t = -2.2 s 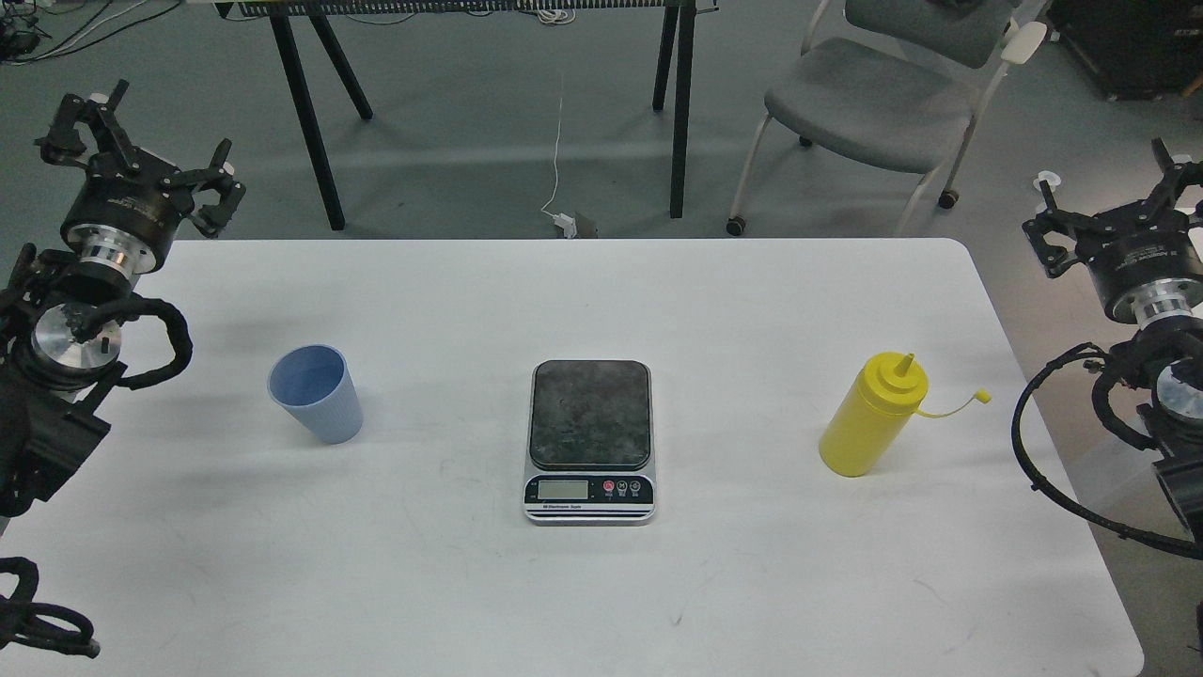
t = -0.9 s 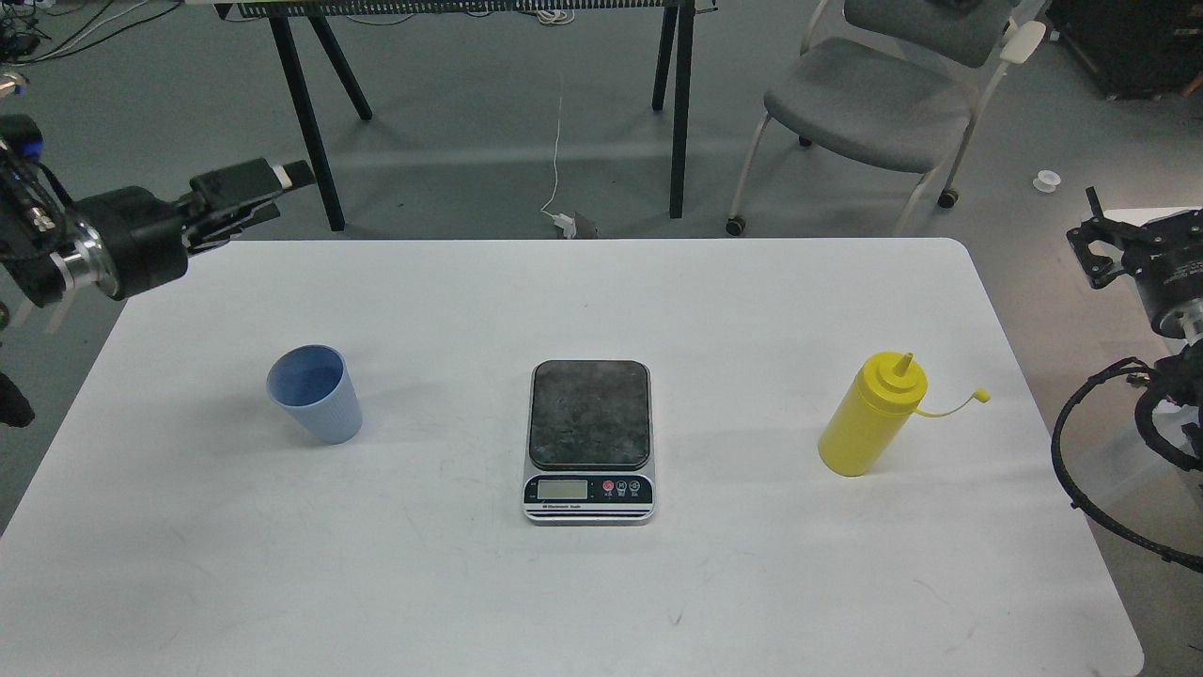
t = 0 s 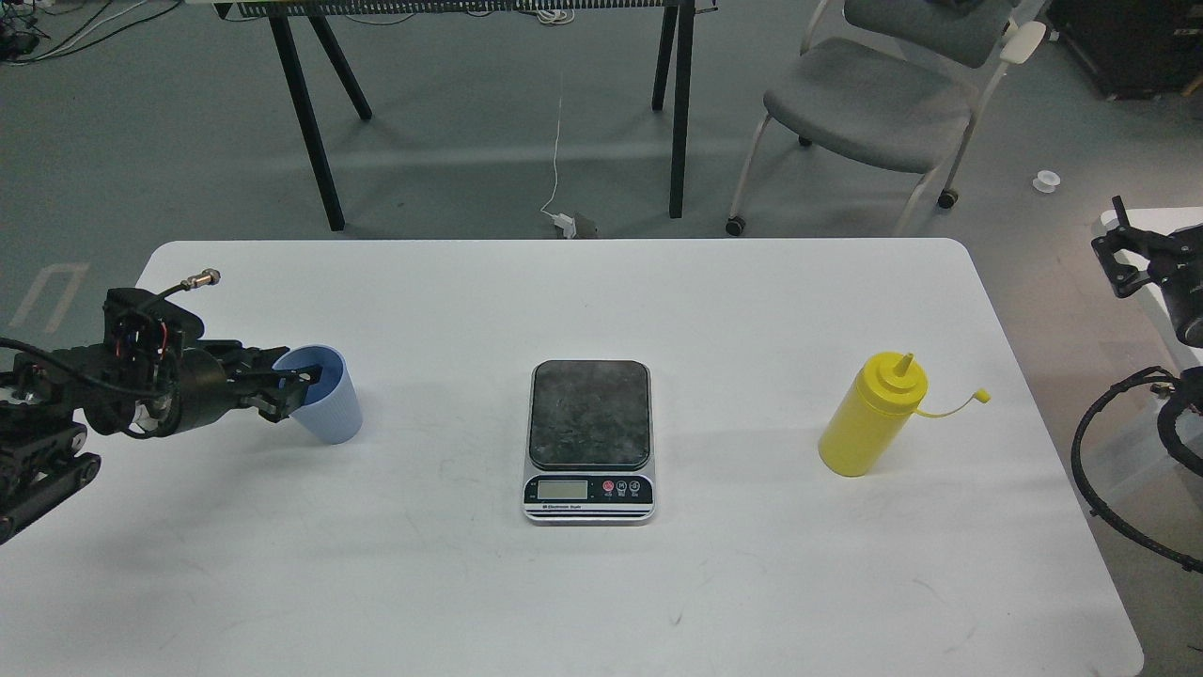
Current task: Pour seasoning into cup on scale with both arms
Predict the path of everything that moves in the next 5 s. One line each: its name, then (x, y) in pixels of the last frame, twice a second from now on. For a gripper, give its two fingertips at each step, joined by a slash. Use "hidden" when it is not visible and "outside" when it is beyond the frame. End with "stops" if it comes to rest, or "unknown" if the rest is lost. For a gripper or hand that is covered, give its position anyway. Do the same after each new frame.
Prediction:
blue plastic cup: (316, 393) (336, 372) (527, 339) (586, 374) (582, 391) stops
yellow squeeze bottle: (872, 414) (872, 414) (872, 414) (872, 414) (872, 414) (872, 414) (872, 414) (872, 414) (872, 414) (872, 410) (883, 387)
robot's left gripper: (310, 367)/(299, 361) (318, 351)/(318, 351) (511, 304)/(511, 304) (583, 343)/(582, 342) (589, 376)/(568, 348) (612, 285)/(563, 261) outside/(469, 48) outside/(320, 10) outside/(311, 15) outside/(292, 14) outside/(293, 14)
robot's right gripper: outside/(1126, 193) outside/(1129, 205) outside/(1178, 210) outside outside outside (1191, 335)/(1085, 370) (971, 441)/(888, 465) (929, 430)/(851, 448) (909, 404)/(836, 420) (883, 363)/(845, 370)

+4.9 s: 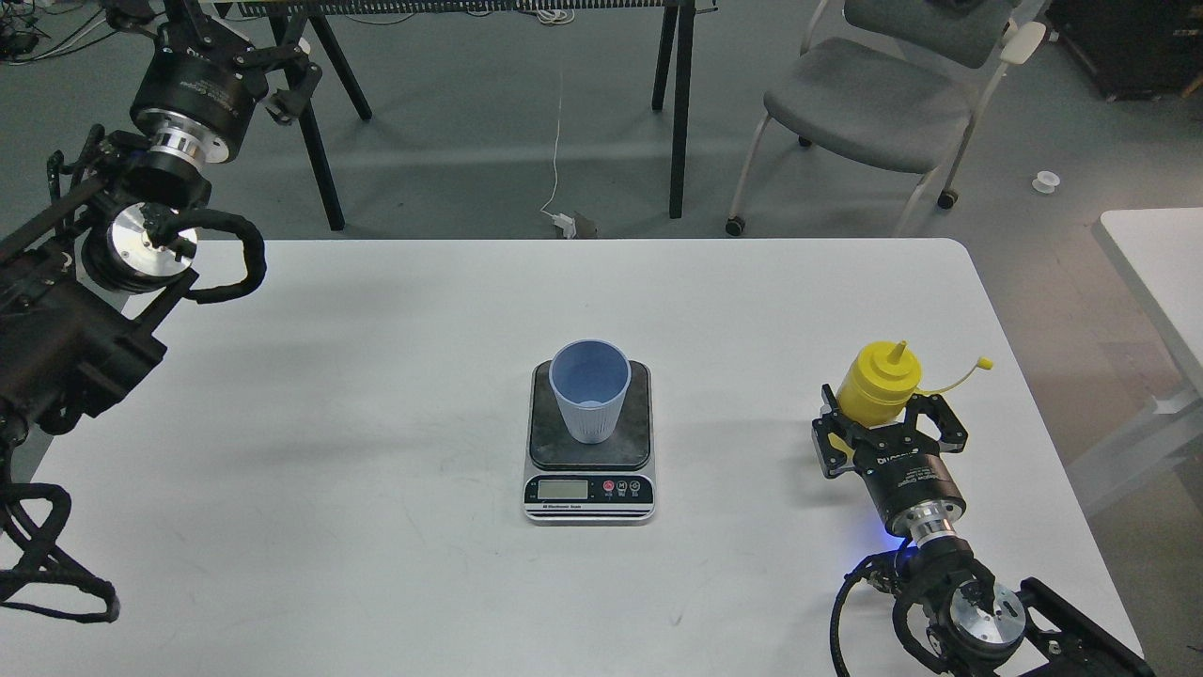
yellow squeeze bottle: (870, 401) (942, 320) (854, 151) (710, 144) (604, 184) (572, 218) (586, 211) (758, 167) (888, 226) (861, 348) (864, 389)
robot's left gripper: outside/(293, 14) outside/(289, 9) outside/(258, 43) (170, 67)/(267, 117) (169, 60)/(268, 110) (148, 50)/(251, 100) (140, 48)/(244, 98) (140, 37)/(244, 89) (167, 47)/(268, 98) (181, 55)/(277, 109) (195, 44)/(291, 100)
robot's right gripper: (886, 369)/(838, 378) (948, 264)/(915, 276) (842, 74)/(821, 106) (646, 118)/(659, 136) (540, 186)/(562, 187) (507, 264)/(530, 252) (533, 219)/(555, 215) (731, 139)/(733, 166) (898, 190)/(867, 211) (859, 310)/(827, 321) (881, 360)/(831, 376)

